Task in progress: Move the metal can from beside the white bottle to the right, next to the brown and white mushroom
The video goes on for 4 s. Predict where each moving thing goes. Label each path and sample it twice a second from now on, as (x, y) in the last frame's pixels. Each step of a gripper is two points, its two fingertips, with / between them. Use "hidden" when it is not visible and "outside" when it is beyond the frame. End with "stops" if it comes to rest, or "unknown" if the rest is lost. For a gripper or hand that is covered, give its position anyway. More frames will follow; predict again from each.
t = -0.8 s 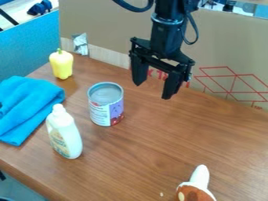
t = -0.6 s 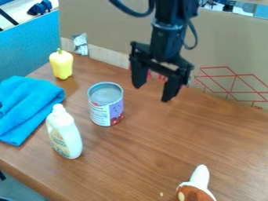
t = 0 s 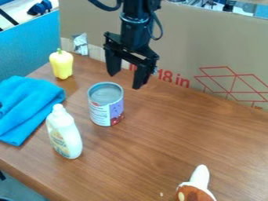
metal can: (106, 104) (106, 104) (106, 104) (106, 104) (121, 114) (170, 131) (209, 143) (211, 143) (211, 144)
robot gripper: (112, 76)/(136, 89) (91, 74)/(115, 85) (89, 80)/(113, 90) (87, 86)/(111, 96) (101, 101)/(125, 110) (149, 119)/(176, 128) (188, 132)/(216, 141) (186, 110)/(217, 119) (154, 78)/(184, 91)

